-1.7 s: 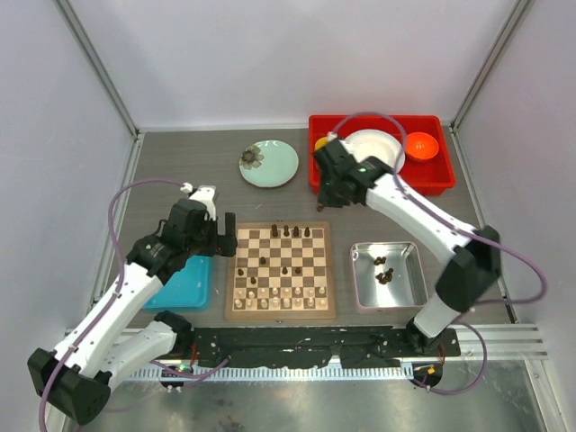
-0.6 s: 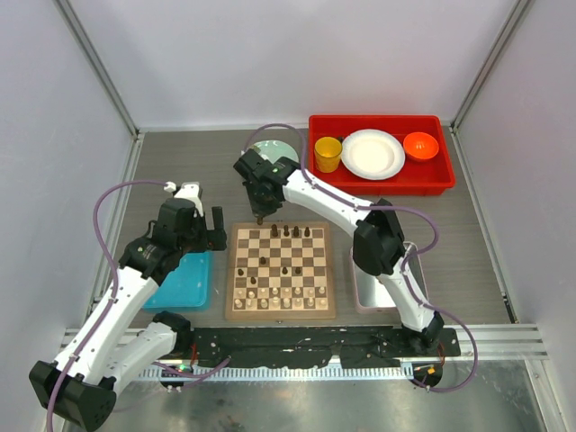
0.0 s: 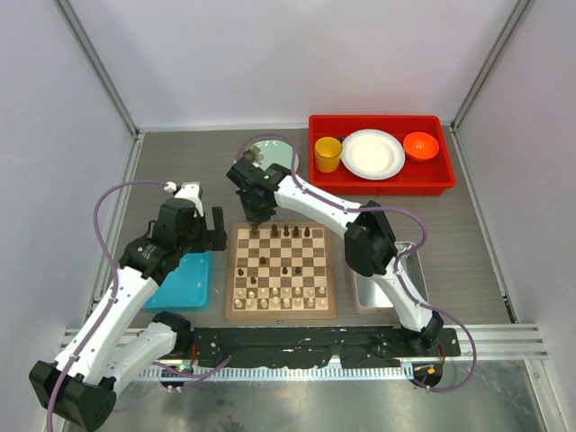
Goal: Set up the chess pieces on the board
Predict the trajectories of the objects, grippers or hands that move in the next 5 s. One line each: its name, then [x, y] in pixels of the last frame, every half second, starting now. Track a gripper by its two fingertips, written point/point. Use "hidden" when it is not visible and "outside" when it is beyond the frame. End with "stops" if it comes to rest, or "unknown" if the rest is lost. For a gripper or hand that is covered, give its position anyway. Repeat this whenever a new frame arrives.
dark chess piece: hidden hidden hidden hidden hidden [377, 261] [377, 261] [377, 261] [375, 246] [355, 218] [318, 227]
robot's right gripper: [254, 226]/[256, 225] [253, 228]/[255, 227] [252, 229]/[257, 228] [250, 223]/[259, 221] [363, 216]/[374, 219] [373, 257]/[384, 261] [373, 255]/[384, 260] [374, 257]/[383, 260] [380, 252]/[384, 254] [346, 214]/[351, 215] [318, 224]/[323, 224]

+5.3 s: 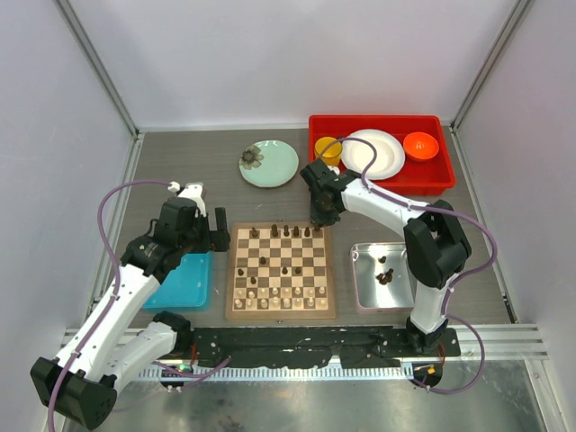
robot's right gripper: [316, 225]/[321, 225] [316, 226]/[320, 227] [316, 228]/[320, 228] [316, 228]/[321, 228] [317, 230]/[322, 230] [317, 231]/[322, 231] [316, 230]/[321, 230] [316, 229]/[320, 229] [316, 230]/[321, 230] [313, 230]/[323, 229] [371, 231]/[382, 235]

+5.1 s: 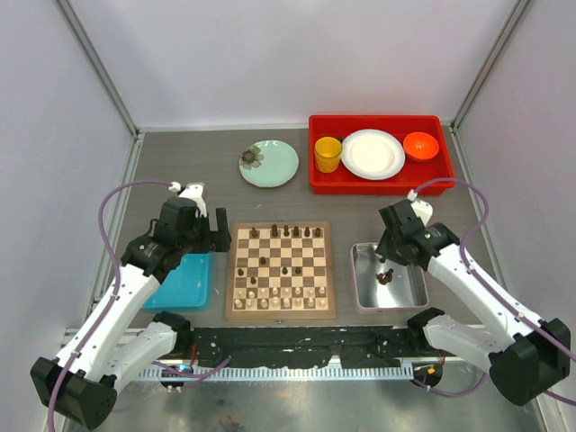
dark chess bishop: [383, 279] [383, 279] [383, 279] [380, 248] [315, 204] [266, 198] [268, 215] [267, 225] [265, 227] stops
robot's right gripper: [381, 251]/[392, 255] [384, 273]/[395, 279] [384, 276]/[389, 279] [386, 242]/[389, 243] [312, 200]/[315, 200] [267, 196]/[270, 196] [268, 212]/[270, 211] [266, 222]/[269, 221] [265, 224]/[267, 223] stops

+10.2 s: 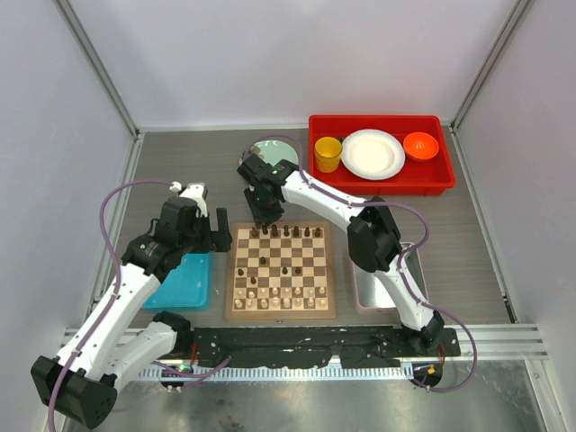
robot's right gripper: [258, 228]/[266, 225] [258, 227]/[266, 225] [259, 228]/[267, 226] [260, 225]/[268, 222] [317, 199]/[326, 198] [387, 251]/[398, 256] [385, 265]/[395, 270] stops

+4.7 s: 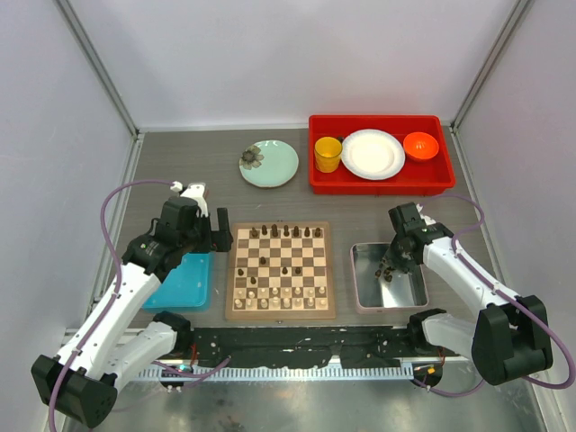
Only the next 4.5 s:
dark chess rook: [390, 272] [390, 264] [380, 240] [327, 232] [321, 236] [314, 240] [315, 238] [304, 232] [250, 210] [245, 223]
robot's right gripper: [388, 266]/[393, 269] [390, 266]/[394, 268] [390, 232]/[394, 234] [327, 228]/[332, 228] [321, 232]/[325, 232] [314, 237]/[319, 237] [316, 234]/[321, 234] [302, 225]/[306, 225] [246, 207]/[250, 206] [242, 224]/[246, 223]

